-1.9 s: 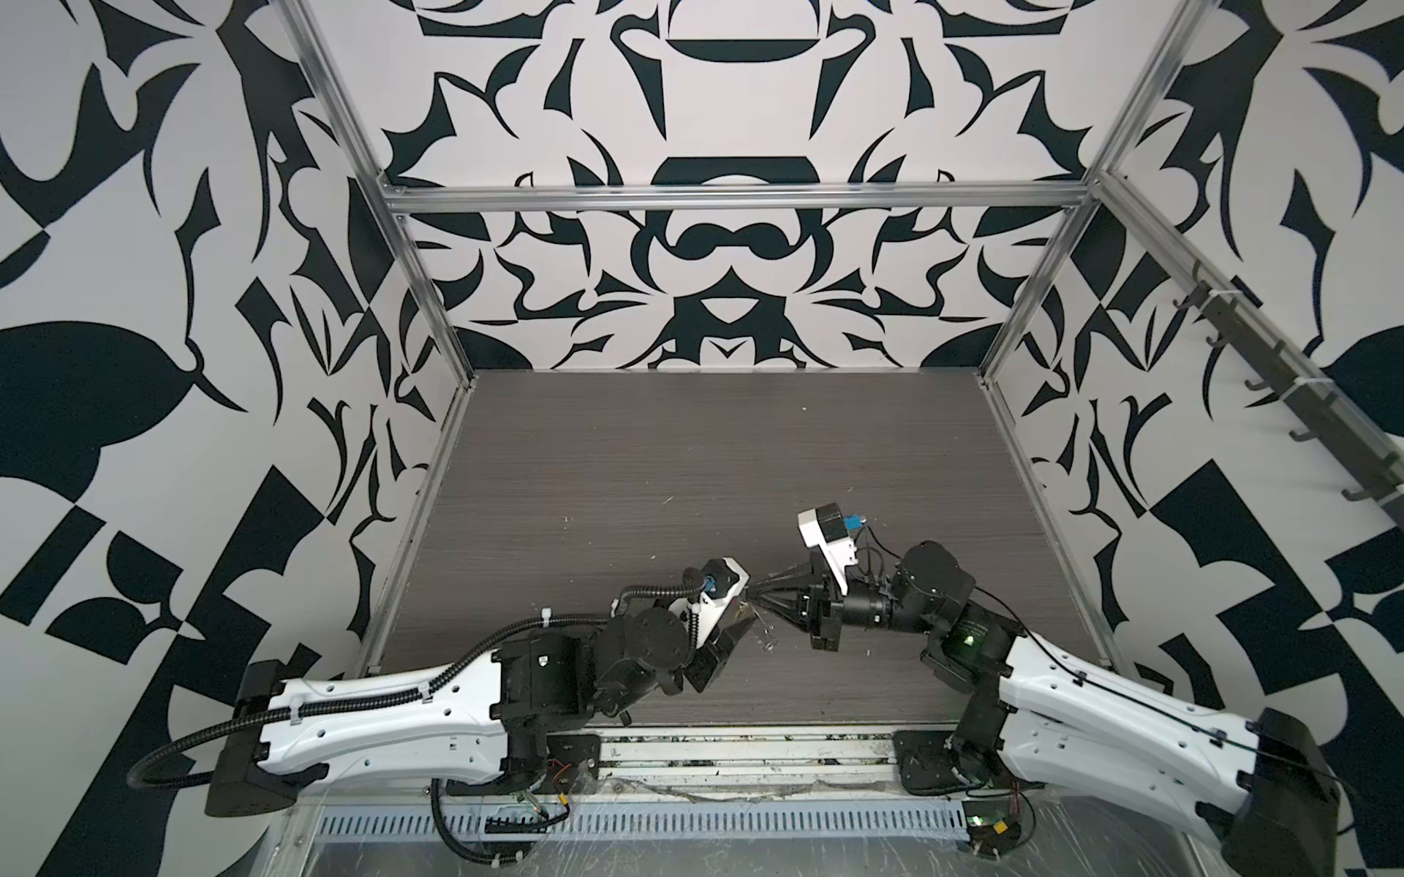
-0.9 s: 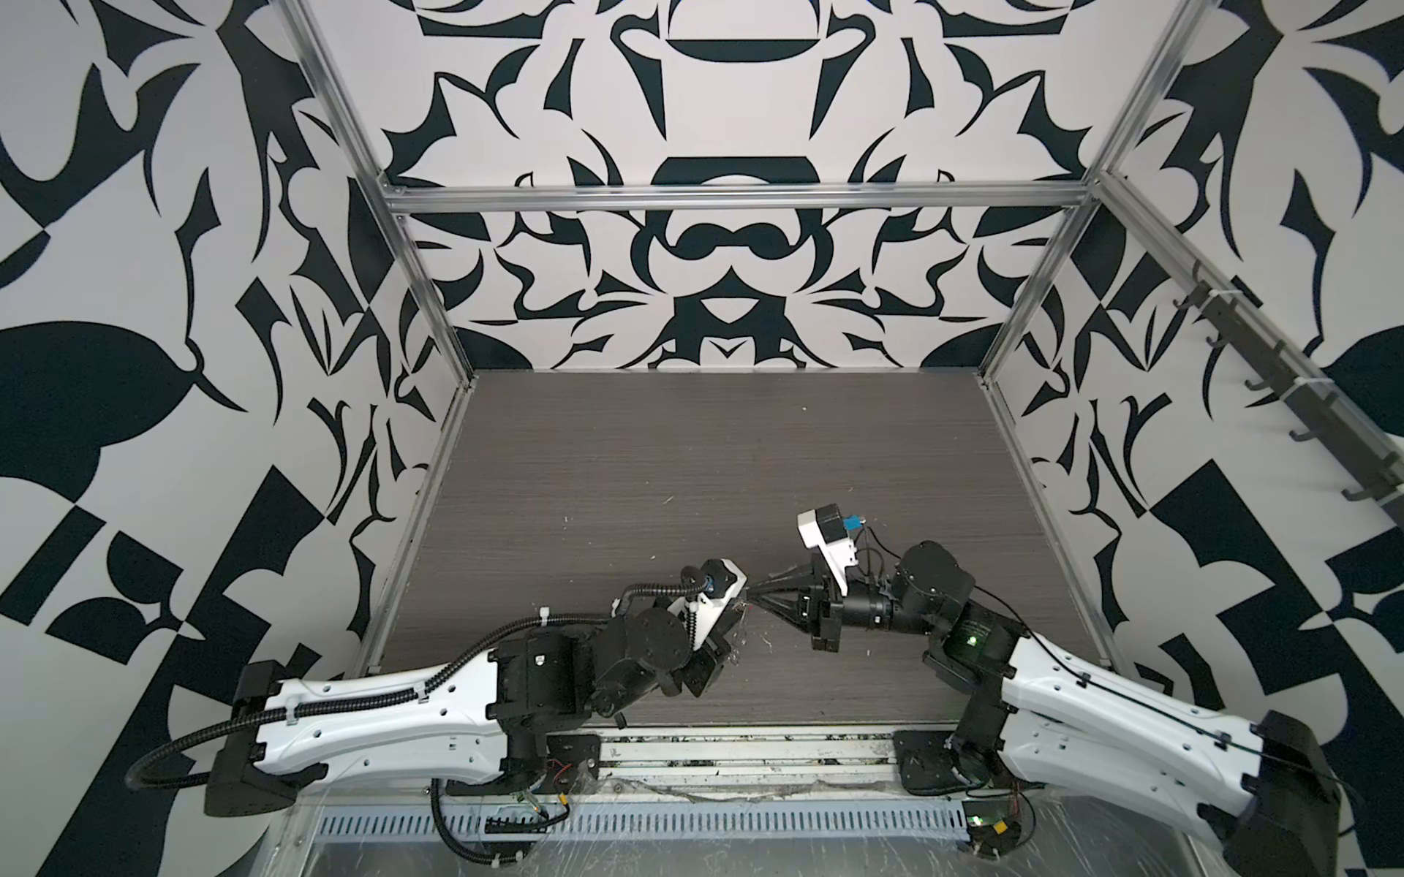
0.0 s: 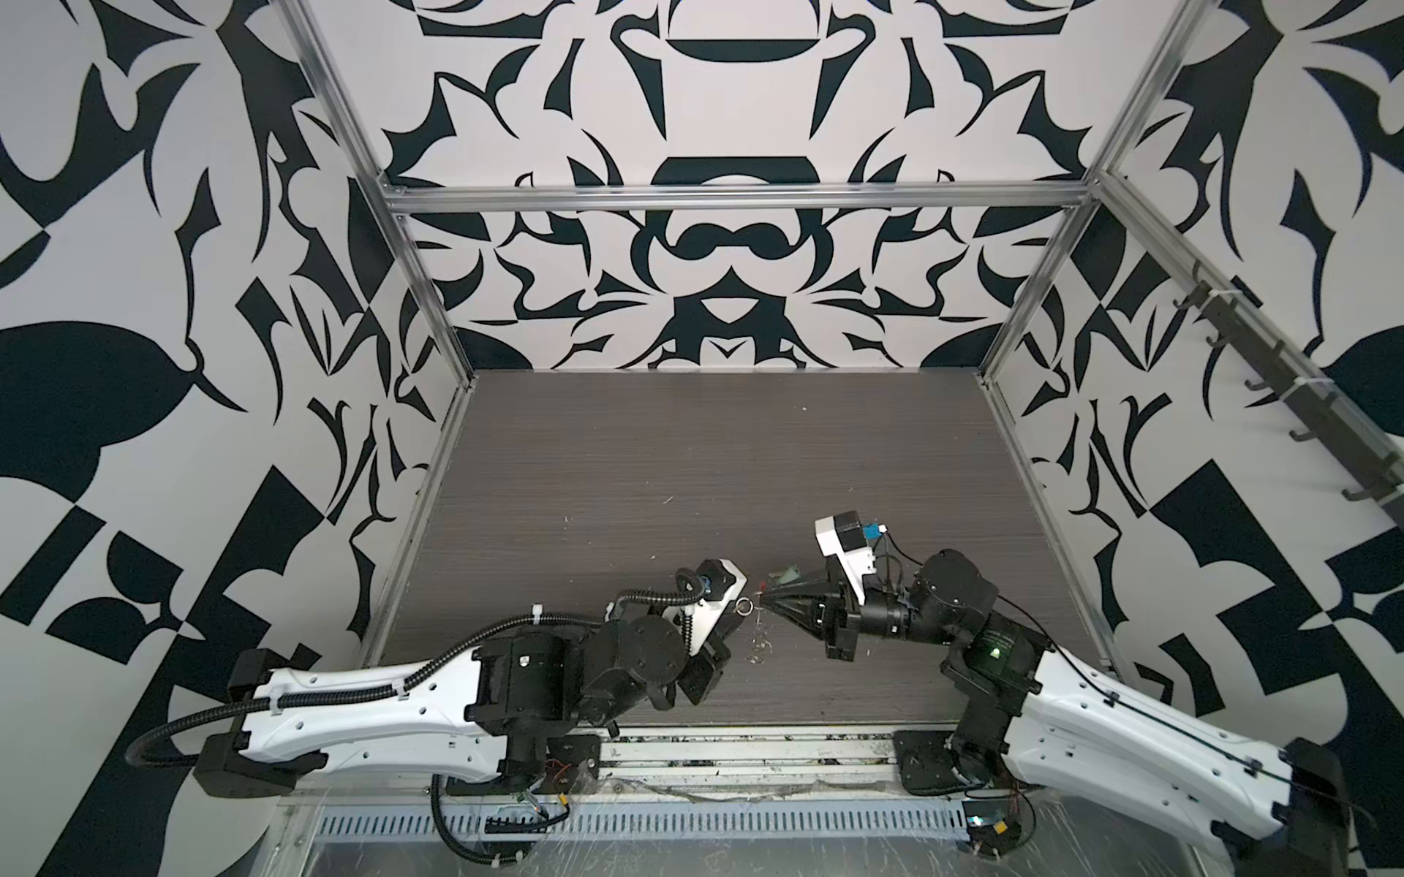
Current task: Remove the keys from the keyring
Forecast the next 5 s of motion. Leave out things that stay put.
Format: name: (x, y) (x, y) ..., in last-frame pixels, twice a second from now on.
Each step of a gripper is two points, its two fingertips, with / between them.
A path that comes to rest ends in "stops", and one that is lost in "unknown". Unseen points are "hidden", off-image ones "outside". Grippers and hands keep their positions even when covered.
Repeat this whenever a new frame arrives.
large metal keyring with red grip: (755, 620) (757, 625) (739, 625) (726, 623) (713, 614) (702, 603) (688, 576) (695, 553) (719, 548) (731, 552) (739, 557)
key with yellow tag: (739, 607) (741, 607) (731, 612) hidden (722, 627) (718, 615) (714, 577) (729, 545) (756, 541) (767, 543) (774, 546)
robot's left gripper: (740, 615)/(741, 616) (741, 617)/(742, 619) (726, 626)/(728, 628) (727, 631)/(729, 633) (724, 623)/(725, 624) (715, 600)/(717, 600) (710, 565)/(712, 565) (718, 531)/(719, 531) (753, 527)/(754, 527) (762, 530)/(764, 529) (766, 534)/(768, 533)
robot's right gripper: (762, 595)/(763, 595) (760, 602)/(760, 601) (742, 604)/(742, 604) (736, 606)/(736, 601) (745, 612)/(749, 589) (751, 636)/(760, 588) (729, 643)/(747, 587) (725, 622)/(750, 567) (730, 594)/(762, 544) (742, 554)/(771, 516) (745, 544)/(769, 512)

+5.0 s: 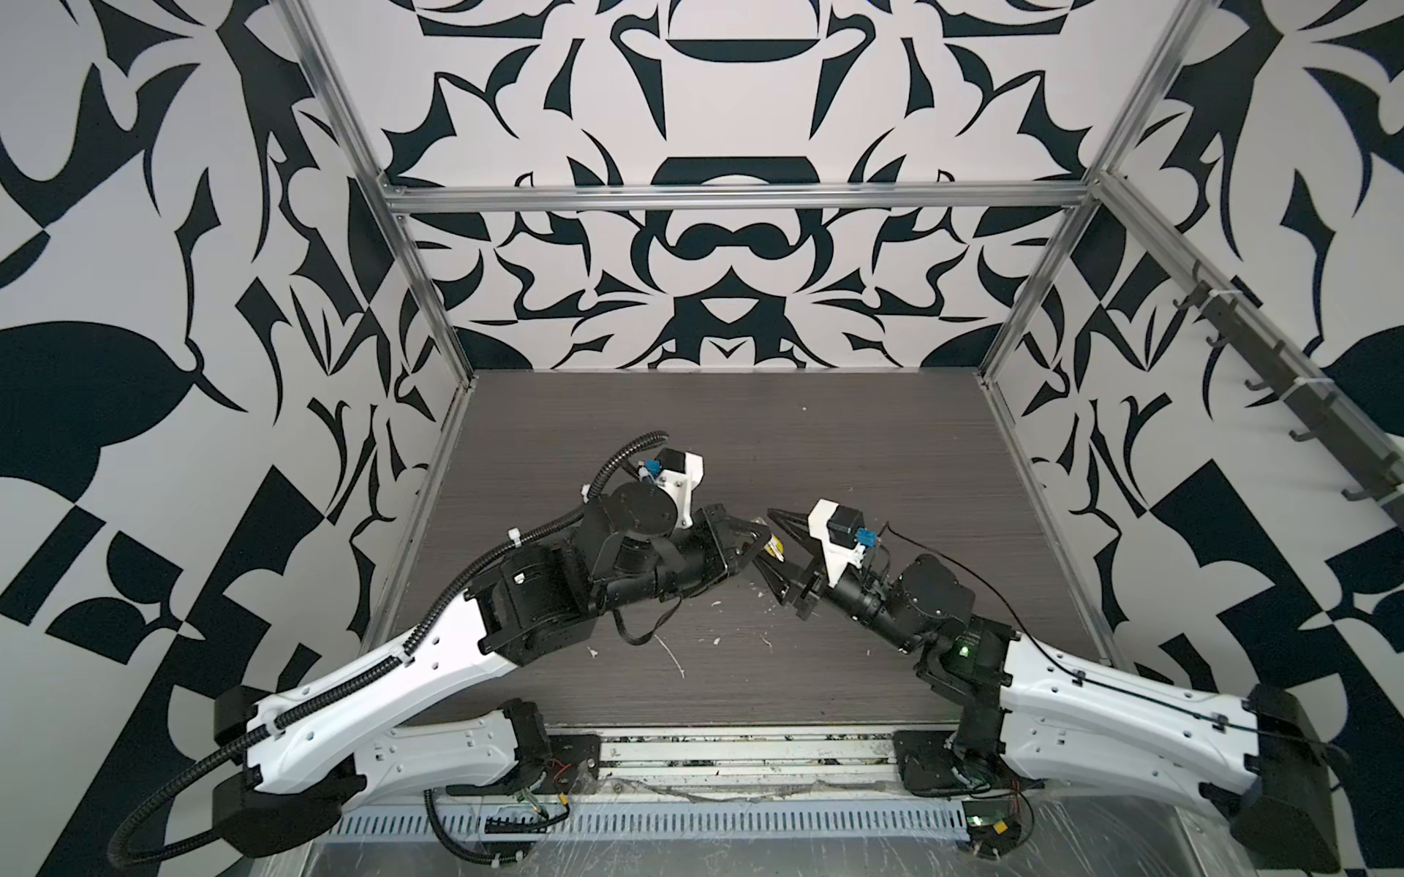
large metal keyring with red grip: (739, 557) (743, 555) (745, 556) (749, 559) (750, 573) (751, 587) (752, 599) (752, 609) (752, 603) (756, 586) (754, 588)
robot's left gripper: (766, 534)/(768, 533) (772, 532)/(773, 531) (775, 535)/(776, 534) (779, 536)/(781, 535) (775, 532)/(776, 531) (762, 538)/(769, 530) (765, 545)/(778, 530) (773, 534)/(791, 513) (761, 511)/(780, 491) (734, 536)/(747, 523) (746, 545)/(758, 533)
robot's right gripper: (745, 544)/(769, 512) (749, 537)/(760, 521) (748, 539)/(760, 520) (753, 531)/(754, 530) (747, 552)/(748, 550) (746, 570)/(747, 569) (749, 579)/(749, 578) (751, 583)/(752, 582) (758, 570)/(758, 569) (762, 555)/(763, 554) (761, 556)/(761, 554)

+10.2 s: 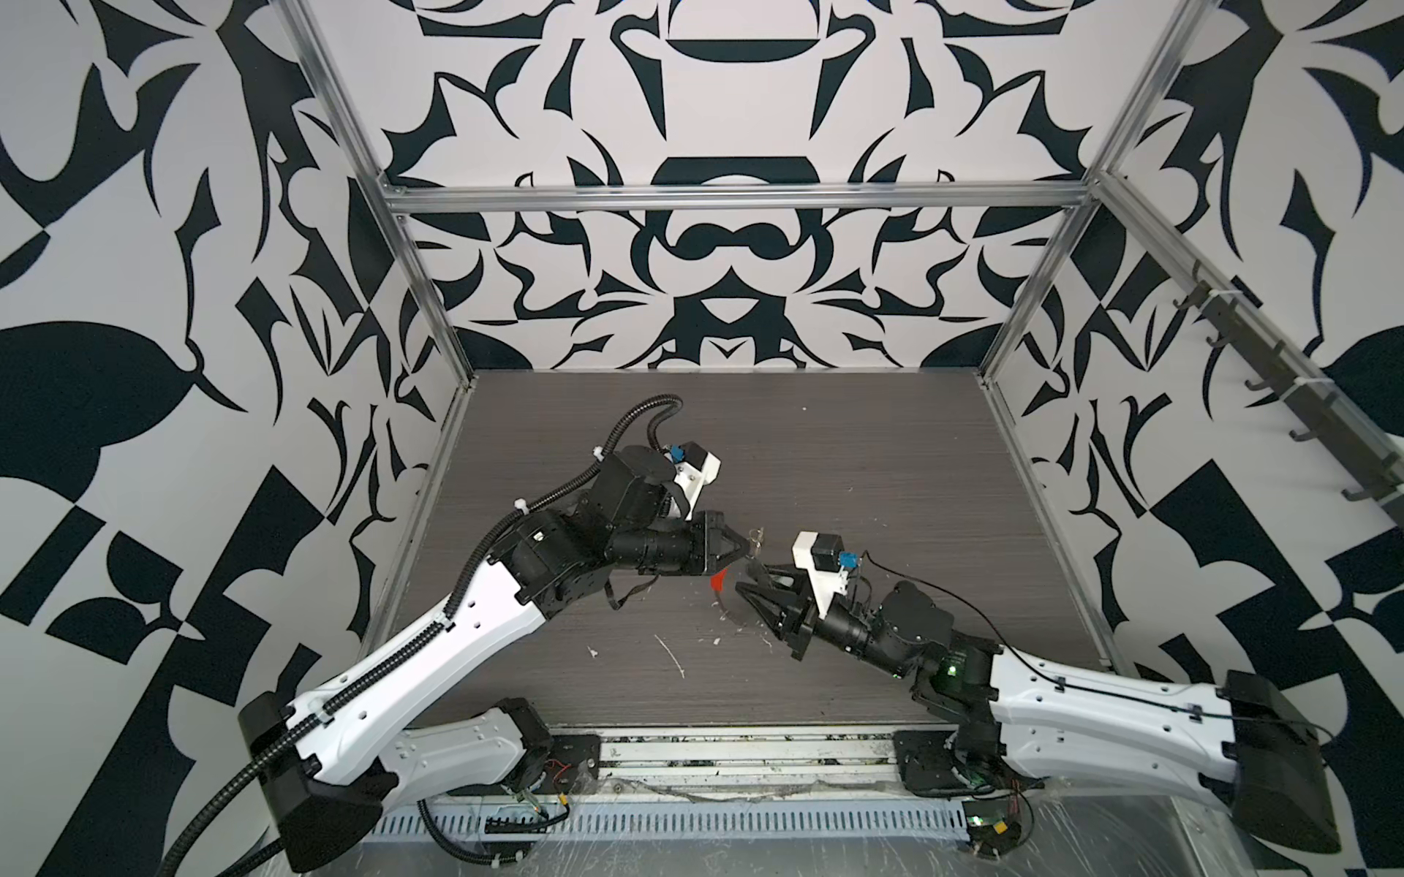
large metal keyring with red grip: (744, 590) (735, 570) (759, 601) (755, 607) (751, 613) (747, 610) (747, 597) (756, 590) (763, 592) (744, 580) (726, 568)
key with yellow tag: (759, 539) (757, 535) (781, 574) (776, 580) (771, 586) (769, 592) (772, 599) (769, 600) (774, 593) (794, 580) (814, 566)
robot's left gripper: (746, 547)/(747, 547) (744, 544)/(745, 544) (764, 579)/(765, 579) (760, 586)/(760, 586) (759, 588)/(759, 588) (752, 586)/(753, 586) (752, 579)/(752, 580) (753, 573)/(754, 574) (760, 568)/(761, 568) (769, 556)/(769, 557) (730, 538)/(731, 539)
robot's right gripper: (737, 587)/(746, 571) (765, 607)/(776, 580) (782, 577)/(794, 545) (774, 574)/(776, 550) (776, 589)/(772, 568) (775, 586)/(775, 583) (770, 583)/(770, 581) (768, 578)/(768, 577) (770, 573)/(770, 572) (761, 569)/(761, 568) (811, 546)/(812, 545)

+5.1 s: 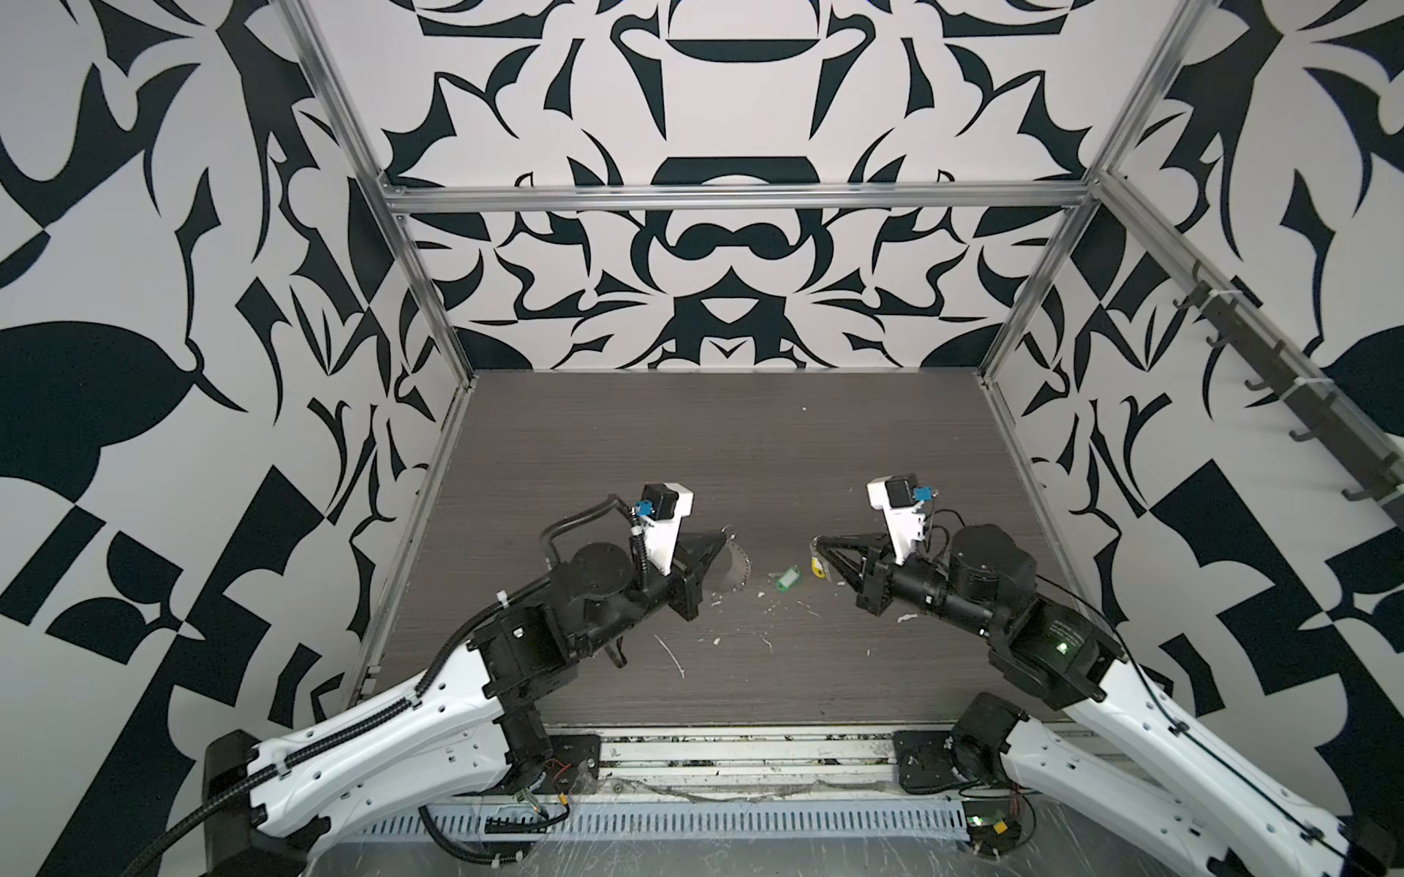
key with yellow tag: (818, 563) (820, 571) (817, 582) (796, 611) (752, 659) stops
robot's left gripper: (724, 537)/(725, 537) (678, 549)/(679, 549) (642, 557)/(668, 549) (625, 513)/(671, 496) (609, 510)/(653, 496) (596, 510)/(644, 493) (520, 485)/(572, 458) (481, 506)/(536, 484) (495, 508)/(548, 493) stops
robot's right gripper: (817, 544)/(818, 543) (816, 551)/(818, 551) (818, 559)/(820, 558) (787, 590)/(788, 590) (729, 645)/(739, 638) (750, 581)/(795, 557) (797, 557)/(854, 541) (818, 546)/(878, 537) (844, 523)/(907, 522) (902, 488)/(967, 498) (908, 510)/(965, 519)

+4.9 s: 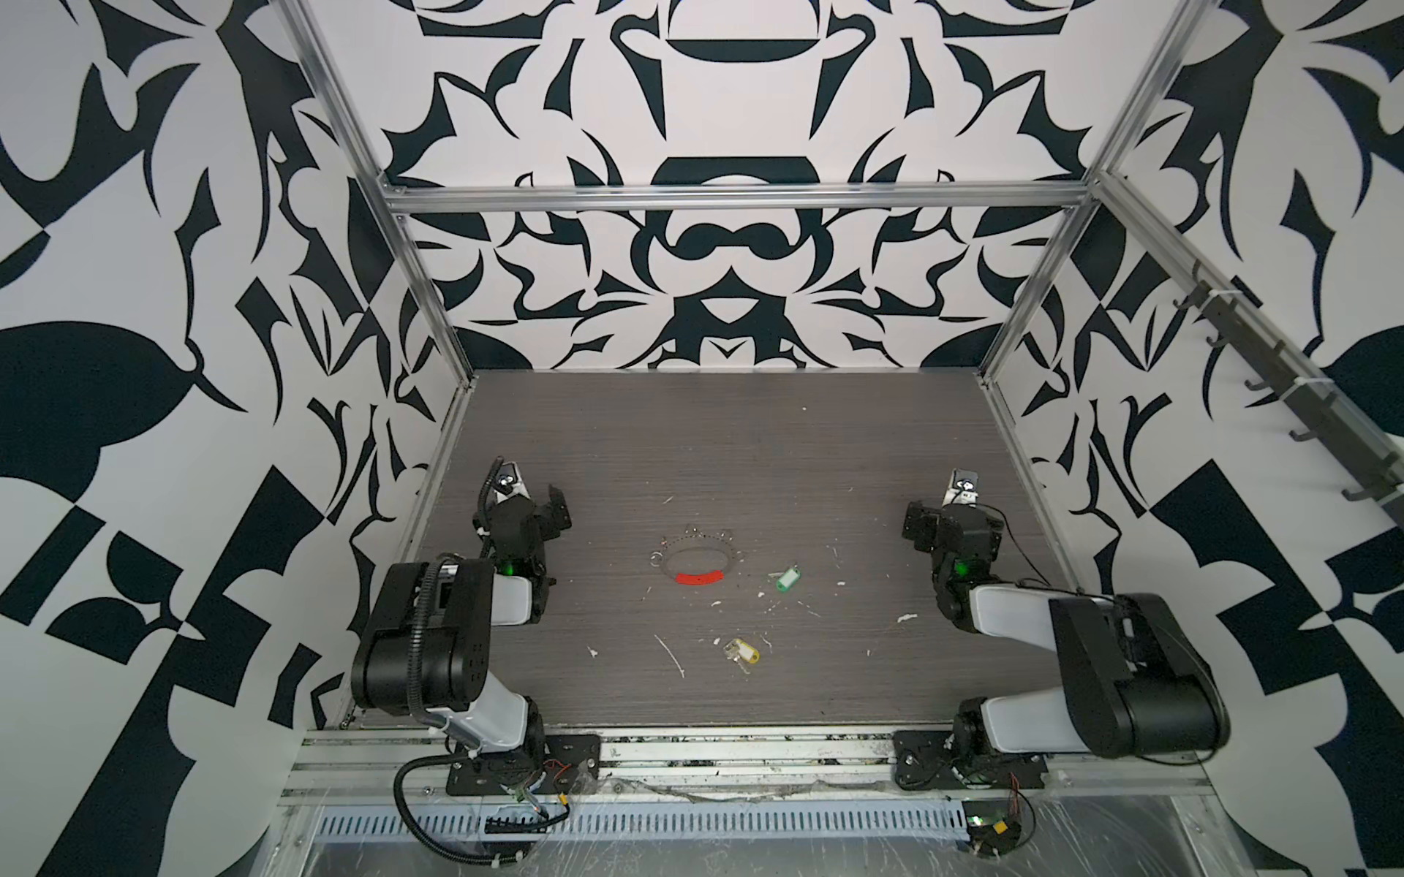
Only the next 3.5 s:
robot's right gripper: (919, 505)/(977, 516) (897, 506)/(951, 512) (885, 506)/(938, 507) (884, 506)/(937, 507) (884, 507)/(937, 507) (903, 434)/(964, 433) (879, 514)/(931, 513) (880, 507)/(932, 507)

